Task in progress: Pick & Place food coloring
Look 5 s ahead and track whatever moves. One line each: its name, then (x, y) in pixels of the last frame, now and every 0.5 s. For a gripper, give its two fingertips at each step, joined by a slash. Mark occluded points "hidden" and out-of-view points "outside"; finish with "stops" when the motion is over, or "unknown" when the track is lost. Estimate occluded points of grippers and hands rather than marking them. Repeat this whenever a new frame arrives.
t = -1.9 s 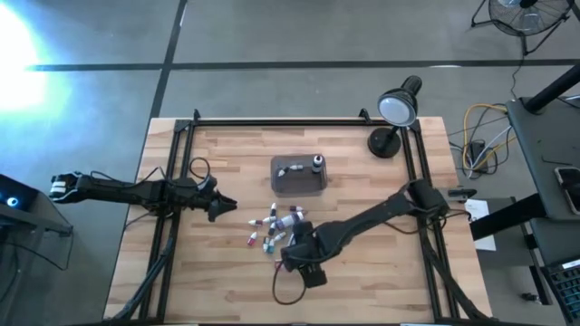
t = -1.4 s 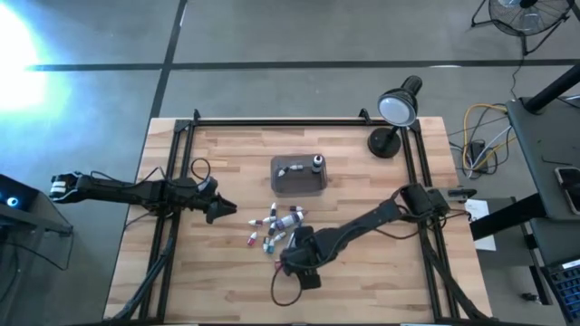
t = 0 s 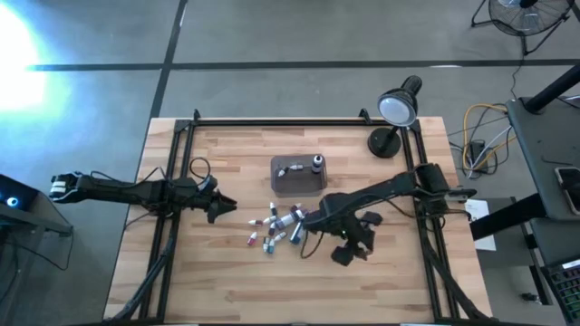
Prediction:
large red food coloring bottle: (360, 252) (377, 271) (373, 277) (372, 279) (372, 279) hidden hidden hidden hidden hidden hidden
robot's right gripper: (368, 261)/(372, 255) (387, 279)/(393, 273) (381, 285)/(389, 279) (376, 287)/(387, 278) (349, 265)/(359, 253) (367, 284)/(380, 274) (368, 278)/(385, 278) stops

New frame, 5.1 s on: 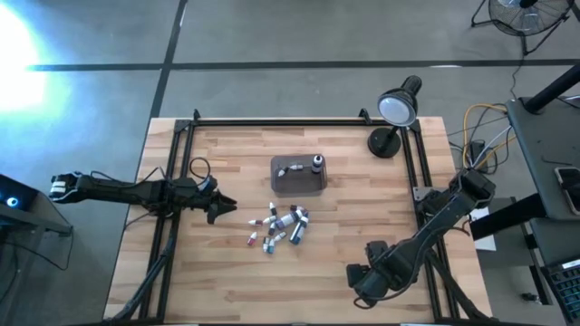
robot's right gripper: (368, 280)/(381, 279) (368, 279)/(378, 278) (363, 269)/(370, 268) (324, 205)/(329, 201) (314, 177)/(318, 172) (312, 183)/(316, 178) (316, 190)/(320, 185) (319, 196)/(326, 186) (324, 206)/(331, 194) (312, 245)/(307, 231) (301, 233)/(296, 220)

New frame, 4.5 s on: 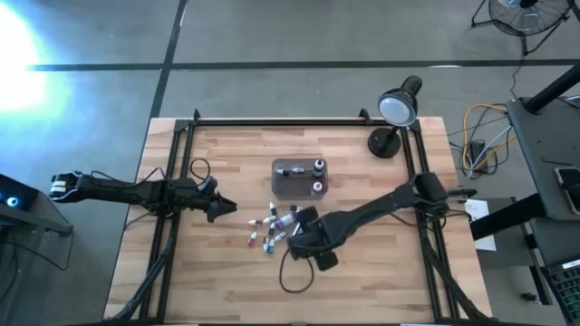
large blue food coloring bottle: (298, 231) hidden hidden hidden hidden hidden (305, 240) stops
robot's right gripper: (312, 245)/(307, 231) (301, 233)/(296, 220) (301, 242)/(297, 229) (308, 252)/(306, 237) (315, 239)/(312, 226) (320, 244)/(314, 232) (322, 235)/(331, 226) (304, 240)/(318, 242) (304, 226)/(316, 231) (305, 226)/(317, 231) (305, 228)/(311, 231)

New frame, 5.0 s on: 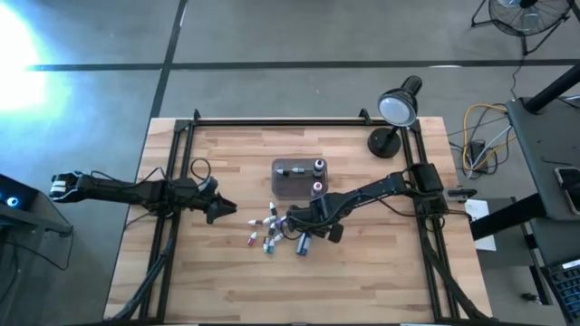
large blue food coloring bottle: (305, 240) (305, 235) (311, 212) (322, 209) (333, 206) (333, 211) (333, 215) hidden hidden hidden (333, 215)
robot's right gripper: (305, 228)/(311, 231) (304, 220)/(310, 222) (308, 209)/(315, 208) (323, 207)/(329, 206) (329, 201)/(336, 200) (329, 207)/(339, 205) (328, 215)/(342, 211) (338, 209)/(355, 209) (329, 217)/(345, 213) (328, 216)/(341, 211) (330, 213)/(341, 209)

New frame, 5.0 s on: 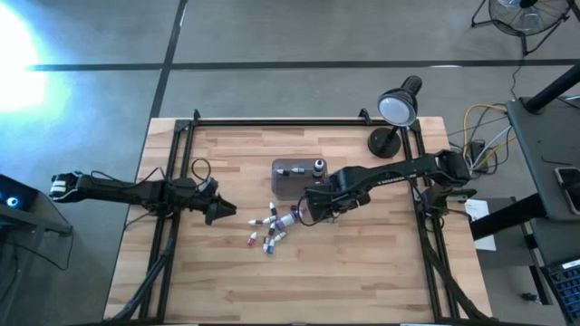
large blue food coloring bottle: (333, 215) hidden hidden hidden hidden (317, 177) (317, 177) hidden (317, 177) stops
robot's right gripper: (330, 213)/(341, 209) (331, 214)/(338, 212) (326, 209)/(332, 206) (309, 175)/(315, 171) (309, 173)/(314, 170) (315, 177)/(320, 174) (314, 180)/(322, 175) (315, 177)/(323, 168) (306, 234)/(304, 221) (299, 224)/(297, 213) (299, 225)/(298, 214)

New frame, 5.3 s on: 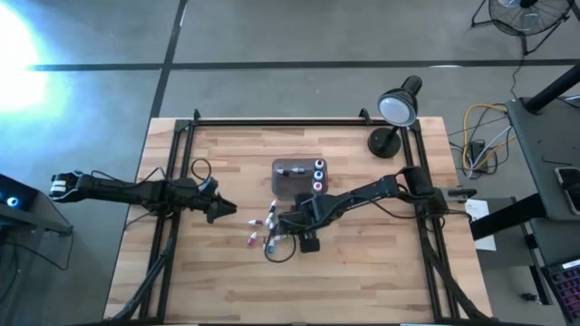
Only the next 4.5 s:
large purple food coloring bottle: (286, 224) (287, 228) (288, 230) (290, 230) (335, 252) (367, 270) (391, 290) (405, 300) hidden hidden
robot's right gripper: (301, 230)/(301, 218) (298, 236)/(298, 224) (300, 235)/(301, 225) (301, 232)/(303, 227) (347, 263)/(352, 258) (373, 275)/(379, 271) (388, 288)/(396, 281) (389, 289)/(395, 279) (397, 309)/(405, 299) (417, 324)/(429, 312)

